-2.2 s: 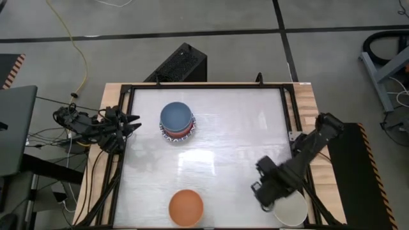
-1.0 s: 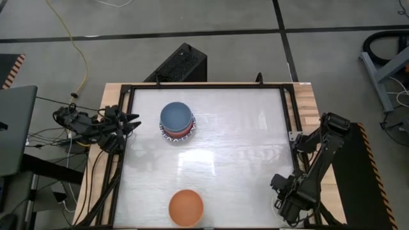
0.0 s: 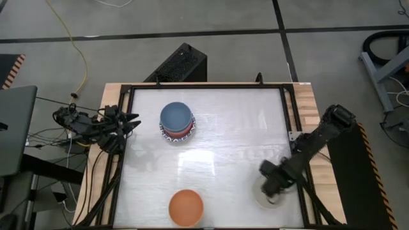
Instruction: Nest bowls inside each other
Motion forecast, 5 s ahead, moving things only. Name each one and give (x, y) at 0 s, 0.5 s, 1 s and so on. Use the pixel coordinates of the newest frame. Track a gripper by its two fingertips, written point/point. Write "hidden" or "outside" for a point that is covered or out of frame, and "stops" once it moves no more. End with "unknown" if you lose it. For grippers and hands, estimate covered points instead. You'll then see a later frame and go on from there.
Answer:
cream bowl: (270, 191) (235, 158) (200, 125) (193, 99) (183, 102) (182, 106) (181, 110) (180, 114) (179, 114) stops
robot's right gripper: (272, 178)/(272, 177) (232, 145)/(232, 145) (208, 115)/(208, 115) (201, 89)/(201, 89) (190, 93)/(190, 93) (183, 99)/(183, 99) (183, 102)/(183, 102) (186, 105)/(186, 105) (185, 104)/(186, 104) stops

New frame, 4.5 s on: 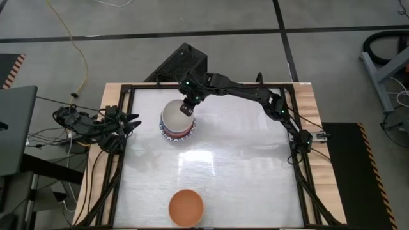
orange bowl: (186, 208) (186, 208) (186, 208) (186, 208) (186, 208) (186, 208) (186, 208) (186, 208) (186, 207) (182, 186) (176, 160)
robot's right gripper: (183, 105)/(184, 104) (183, 106)/(184, 104) (182, 106)/(184, 101) (182, 102)/(185, 97) (182, 137)/(182, 131) (191, 178)/(190, 170) (188, 192)/(187, 182) (185, 192)/(184, 182) (185, 194)/(185, 185) (186, 187)/(186, 187) (181, 167)/(181, 167)

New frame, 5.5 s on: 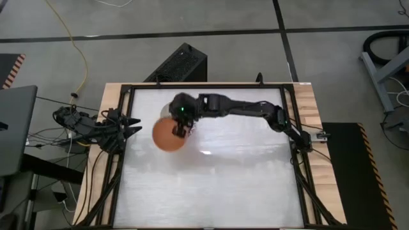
orange bowl: (169, 134) (172, 126) (175, 118) (177, 112) stops
robot's left gripper: (141, 121)/(142, 127) (141, 121)/(142, 127) (140, 119)/(142, 126) (140, 120)/(142, 126) (141, 120)/(142, 126) (140, 117)/(141, 124) (132, 109)/(133, 116) (134, 112)/(133, 120) (139, 115)/(140, 122) (143, 119)/(144, 126) (151, 127)/(152, 134)
robot's right gripper: (173, 120)/(173, 120) (181, 97)/(181, 97) (184, 100)/(184, 100) (183, 103)/(184, 101) (180, 104)/(184, 99) (178, 103)/(180, 95) (208, 115)/(207, 106) (227, 130)/(227, 121) (250, 127)/(249, 118) (260, 129)/(259, 121) (259, 133)/(259, 125)

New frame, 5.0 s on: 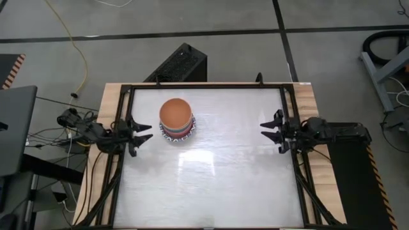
robot's left gripper: (151, 127)/(152, 134) (155, 131)/(156, 139) (157, 135)/(158, 143) stops

